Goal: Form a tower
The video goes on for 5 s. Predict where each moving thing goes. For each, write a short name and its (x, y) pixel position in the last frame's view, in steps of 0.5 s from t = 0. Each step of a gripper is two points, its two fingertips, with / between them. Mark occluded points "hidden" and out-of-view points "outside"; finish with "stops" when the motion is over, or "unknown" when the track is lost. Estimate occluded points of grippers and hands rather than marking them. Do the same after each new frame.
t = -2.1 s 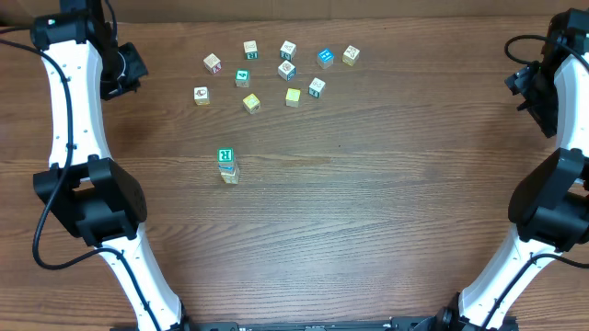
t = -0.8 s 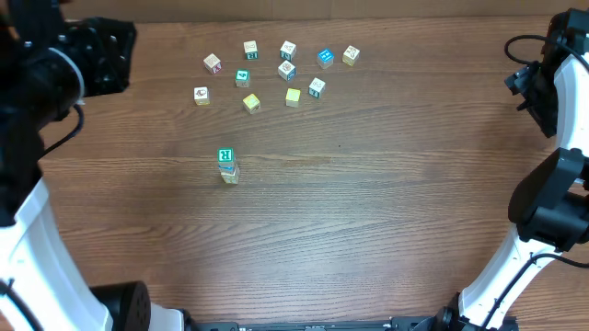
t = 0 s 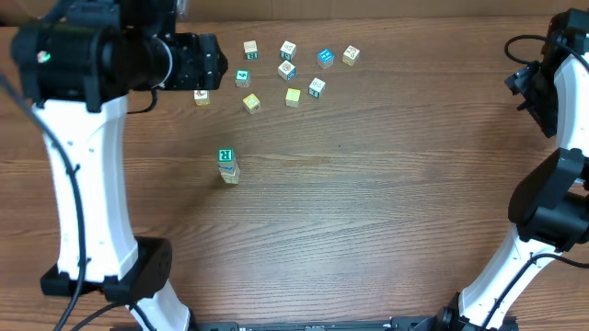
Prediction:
robot's left gripper: (177, 67)/(224, 65) (186, 115)/(236, 115) (205, 144)/(245, 144) (203, 138)/(249, 134) (203, 139)/(249, 134) (207, 140)/(246, 135) (212, 140)/(241, 137) (213, 150)/(242, 146) (215, 148)/(241, 145) (218, 149)/(238, 146) (218, 152)/(235, 150)

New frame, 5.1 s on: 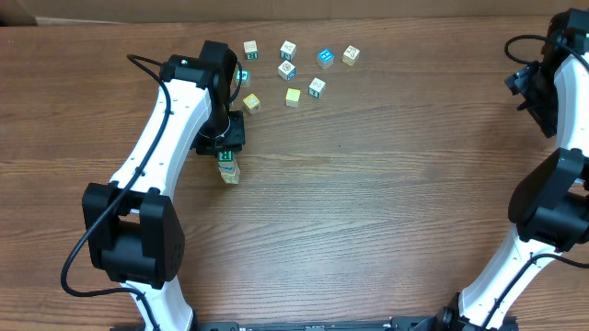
robot's left gripper: (218, 152)/(235, 151) (220, 152)/(233, 152) (220, 152)/(233, 152) (219, 152)/(234, 153) (218, 152)/(234, 153) (218, 152)/(235, 153) (222, 152)/(230, 153) (222, 151)/(230, 152) (214, 150)/(238, 153) (210, 161)/(246, 166) (221, 163)/(242, 166)

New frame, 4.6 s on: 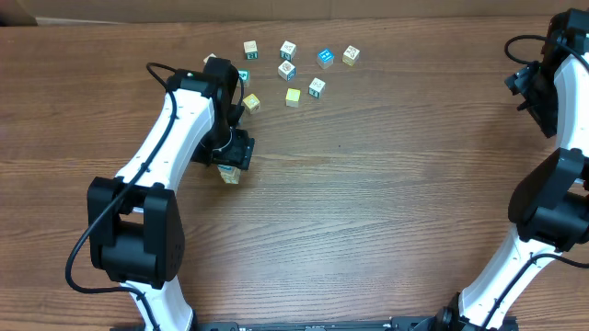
robot's left gripper: (213, 162)/(244, 167) (221, 163)/(242, 166) (223, 166)/(239, 167) (224, 166)/(236, 167) (214, 167)/(242, 170) (218, 169)/(242, 171) (223, 167)/(238, 168) stops

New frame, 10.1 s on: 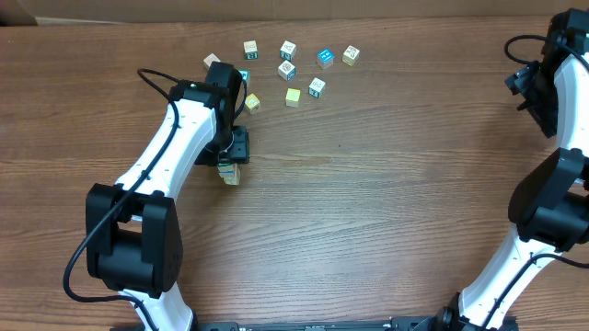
robot's left gripper: (214, 161)/(241, 159) (214, 162)/(248, 162) (211, 154)/(246, 154) (215, 164)/(248, 163) (221, 167)/(243, 166) (222, 170)/(241, 169) (227, 169)/(236, 168) (221, 168)/(241, 168) (225, 168)/(237, 168) (222, 168)/(240, 169) (206, 148)/(249, 151)

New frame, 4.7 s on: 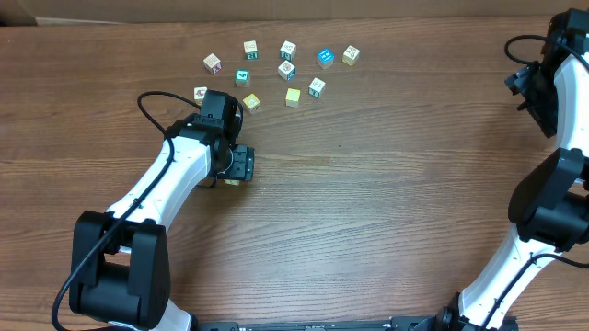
robot's left gripper: (213, 167)/(248, 169) (196, 108)/(243, 107) (149, 94)/(197, 81) (149, 94)/(197, 81) (149, 94)/(197, 82) (120, 83)/(176, 67) (129, 186)/(181, 169) (134, 237)/(182, 217) (136, 239)/(184, 220) (132, 212)/(179, 193) (86, 131)/(142, 113)

